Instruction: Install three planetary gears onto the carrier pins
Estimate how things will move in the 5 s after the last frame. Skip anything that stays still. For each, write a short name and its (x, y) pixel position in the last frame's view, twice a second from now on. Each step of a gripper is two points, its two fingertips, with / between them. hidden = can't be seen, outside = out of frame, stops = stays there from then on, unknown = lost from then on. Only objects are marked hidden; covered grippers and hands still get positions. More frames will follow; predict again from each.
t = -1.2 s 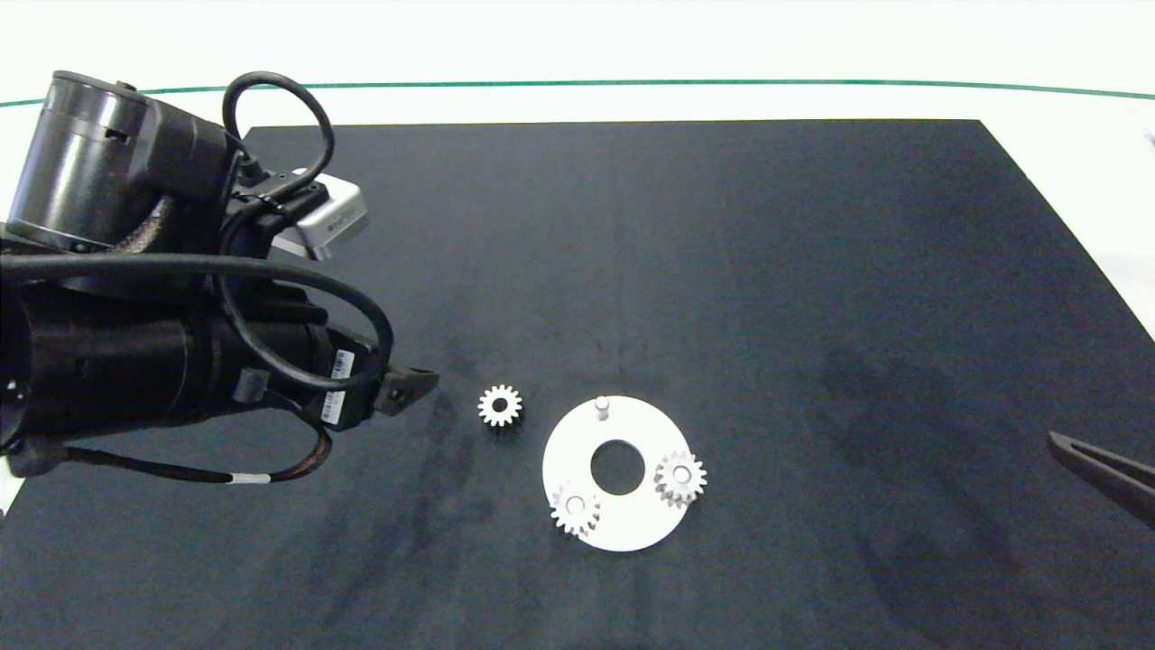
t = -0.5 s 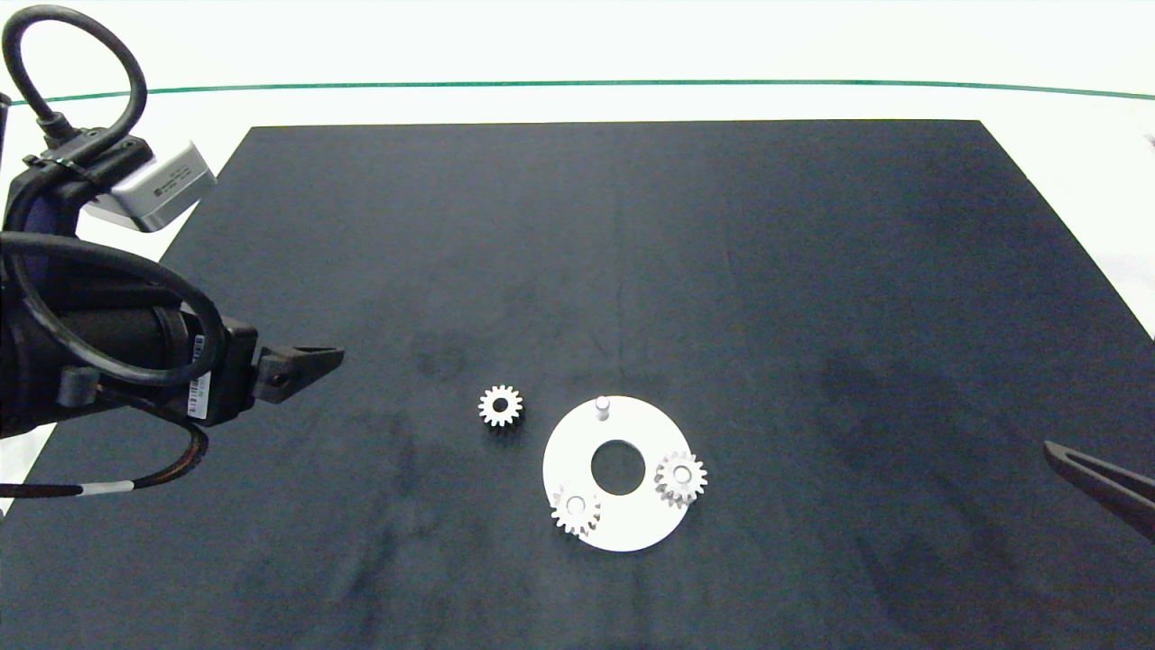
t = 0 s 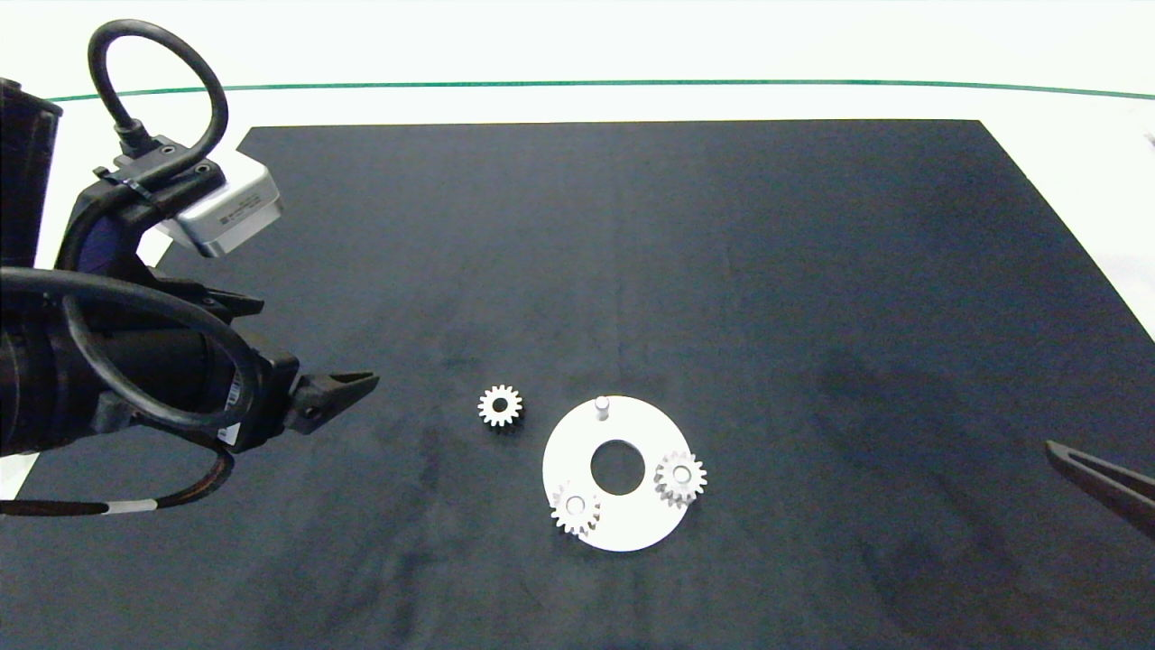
robot's left gripper: (254, 303)/(365, 370) (348, 367)/(434, 455) (455, 370)/(523, 458) (473, 350)/(541, 424) (458, 353)/(526, 419) (467, 365)/(534, 427) (475, 374)/(533, 428) (481, 381)/(527, 425) (490, 389)/(527, 424) (494, 395)/(520, 420) (497, 400)/(513, 415)

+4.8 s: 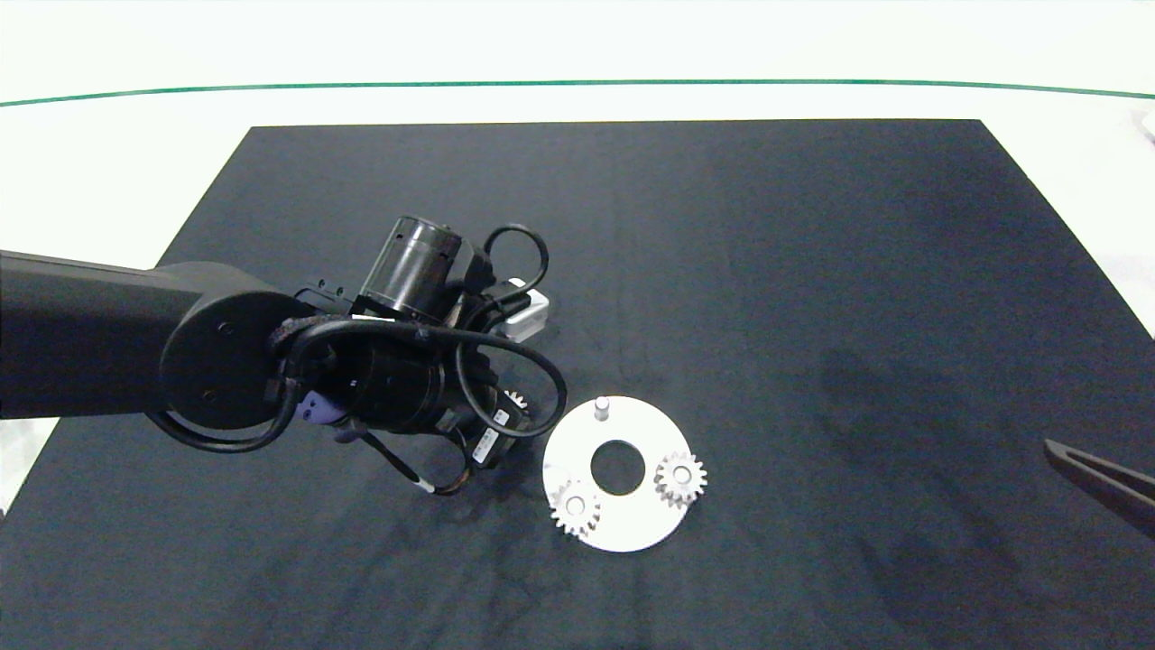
small white gear: (507, 408) (507, 397) (558, 367) (583, 377) (590, 388) (591, 390) (599, 395) (607, 399) stops
robot's left gripper: (496, 397)/(516, 416) (499, 385)/(509, 395) (554, 358)/(563, 368) (576, 368)/(586, 378) (580, 381)/(590, 392) (585, 384)/(595, 394) (595, 384)/(605, 394) (575, 359)/(643, 432) (568, 354)/(639, 427) (382, 315)/(469, 376) (24, 371)/(185, 391)
robot's right gripper: (1053, 437)/outside (1050, 440)/outside (1054, 439)/outside (1055, 440)/outside (1059, 439)/outside (1062, 438)/outside (1062, 438)/outside (1059, 439)/outside (1027, 443)/(1136, 342) (1114, 422)/outside outside

